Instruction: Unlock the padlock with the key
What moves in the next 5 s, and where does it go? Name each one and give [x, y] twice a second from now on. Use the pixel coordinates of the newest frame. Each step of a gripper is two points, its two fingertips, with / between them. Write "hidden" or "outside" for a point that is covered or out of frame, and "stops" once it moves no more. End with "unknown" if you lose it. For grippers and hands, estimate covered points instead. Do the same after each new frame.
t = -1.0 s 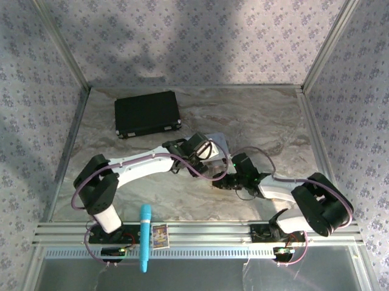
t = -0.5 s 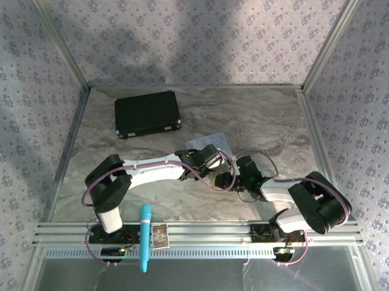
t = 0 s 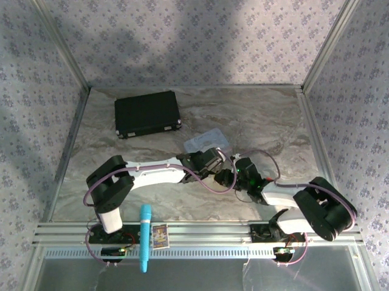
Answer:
blue and pink tin box: [208, 147] [207, 146] [206, 144] [204, 143] [204, 142] [193, 140] stops
small brass padlock with key: hidden hidden hidden hidden hidden [225, 162] hidden hidden [233, 170] stops
robot's left gripper: [200, 160]/[204, 166] [201, 159]/[205, 165] [202, 159]/[206, 164] [202, 158]/[206, 163] [200, 156]/[205, 162] [184, 147]/[197, 159] [172, 145]/[186, 156] [162, 146]/[180, 156] [128, 139]/[153, 140] [98, 143]/[121, 138] [107, 145]/[128, 142]
robot's right gripper: [215, 175]/[216, 176] [214, 171]/[215, 172] [216, 164]/[218, 165] [218, 158]/[219, 159] [219, 162]/[220, 163] [223, 166]/[225, 166] [231, 170]/[236, 171] [231, 172]/[244, 174] [240, 142]/[262, 142] [271, 141]/[292, 145] [262, 142]/[282, 144]

